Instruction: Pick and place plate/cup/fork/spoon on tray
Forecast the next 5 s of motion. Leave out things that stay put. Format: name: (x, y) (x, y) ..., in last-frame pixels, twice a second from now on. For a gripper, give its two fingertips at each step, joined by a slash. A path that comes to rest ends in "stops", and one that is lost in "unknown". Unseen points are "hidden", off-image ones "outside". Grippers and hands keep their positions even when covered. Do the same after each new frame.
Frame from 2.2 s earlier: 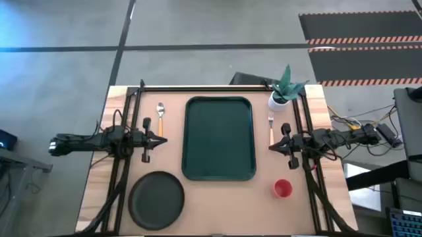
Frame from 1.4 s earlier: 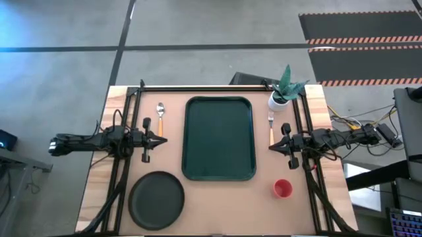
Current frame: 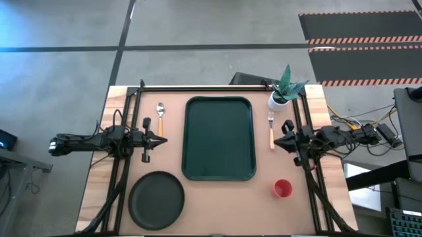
robot's left gripper: (167, 141)/(167, 141) (167, 141)/(167, 141) (166, 139)/(166, 139) (154, 125)/(154, 125) (153, 116)/(153, 116) stops
robot's right gripper: (270, 143)/(270, 143) (273, 129)/(273, 129) (277, 125)/(277, 125) (275, 124)/(275, 124) (248, 127)/(248, 127) (240, 128)/(240, 128) (249, 132)/(250, 132) (248, 143)/(253, 139) (251, 146)/(257, 144) (246, 143)/(252, 141) (248, 142)/(253, 139)

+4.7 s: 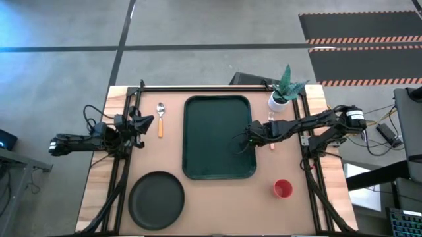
dark green tray: (218, 137) (217, 139) (216, 142) (216, 144) (223, 144) (225, 146) (218, 149) (213, 147) (216, 144) (215, 143) (213, 141)
robot's right gripper: (247, 142)/(253, 140) (248, 143)/(254, 140) (246, 145)/(247, 144) (247, 135)/(247, 134) (251, 126)/(252, 125) (249, 118)/(250, 117) (238, 120)/(238, 119) (228, 118)/(228, 118) (233, 111)/(233, 111) (225, 111)/(225, 111) (221, 108)/(221, 108)

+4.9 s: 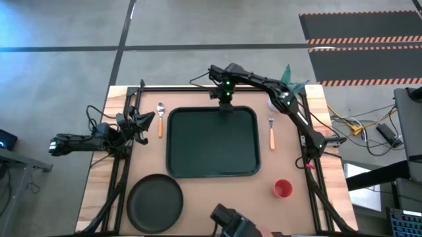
robot's right gripper: (221, 109)/(221, 109) (222, 109)/(222, 109) (222, 107)/(222, 104) (219, 97)/(219, 95) (227, 100)/(228, 97) (243, 135)/(245, 132) (277, 169)/(280, 167) (291, 176)/(294, 174) (289, 176)/(292, 173) (290, 179)/(294, 177) (282, 184)/(290, 180)

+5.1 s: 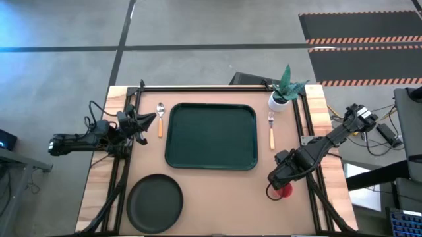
red cup: (282, 188) (282, 186) (267, 168) (242, 138) (241, 115) (239, 117) (240, 115) (240, 113) (225, 115) (217, 119) (226, 110)
robot's right gripper: (284, 183)/(291, 179) (280, 185)/(287, 181) (276, 185)/(276, 185) (251, 133)/(251, 133) (245, 110)/(245, 110) (244, 111)/(244, 111) (240, 106)/(240, 106) (244, 107)/(244, 107) (227, 110)/(227, 110) (220, 115)/(220, 115) (231, 104)/(231, 104)

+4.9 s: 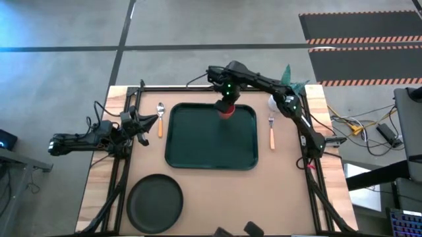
fork with orange handle: (272, 130) (272, 130) (272, 130) (272, 130) (272, 130) (272, 130) (272, 130) (272, 130) (270, 130) (269, 130) (262, 130)
robot's left gripper: (158, 116)/(158, 116) (158, 116)/(158, 116) (158, 116)/(158, 116) (159, 116)/(159, 116) (184, 114)/(184, 114) (200, 104)/(200, 104) (197, 102)/(197, 102) stops
robot's right gripper: (230, 104)/(230, 104) (231, 106)/(231, 106) (231, 108)/(231, 108) (229, 105)/(231, 103) (233, 91)/(235, 89) (255, 110)/(258, 108) (268, 137)/(272, 136) (270, 142)/(277, 141) (264, 138)/(271, 138) (269, 140)/(271, 140) (262, 132)/(263, 132)

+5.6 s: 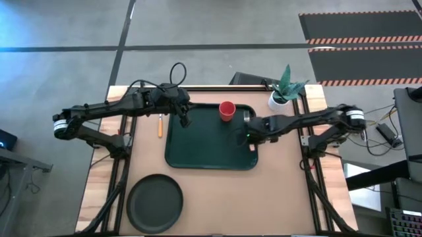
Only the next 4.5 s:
red cup: (227, 111) (227, 111) (227, 111) (227, 111) (227, 111) (227, 111) (227, 111) (226, 112) (221, 114) (209, 112)
fork with orange handle: (249, 131) (245, 134) stops
robot's left gripper: (195, 104)/(195, 104) (195, 105)/(195, 105) (194, 105)/(194, 105) (203, 94)/(203, 94) (219, 95)/(220, 100) (222, 96)/(224, 102) (222, 100)/(223, 105) (223, 104)/(225, 108) (225, 107)/(225, 107) (203, 102)/(203, 102)
robot's right gripper: (248, 140)/(250, 140) (241, 148)/(243, 148) (239, 141)/(244, 140) (239, 136)/(243, 135) (247, 125)/(249, 123) (250, 124)/(252, 122) stops

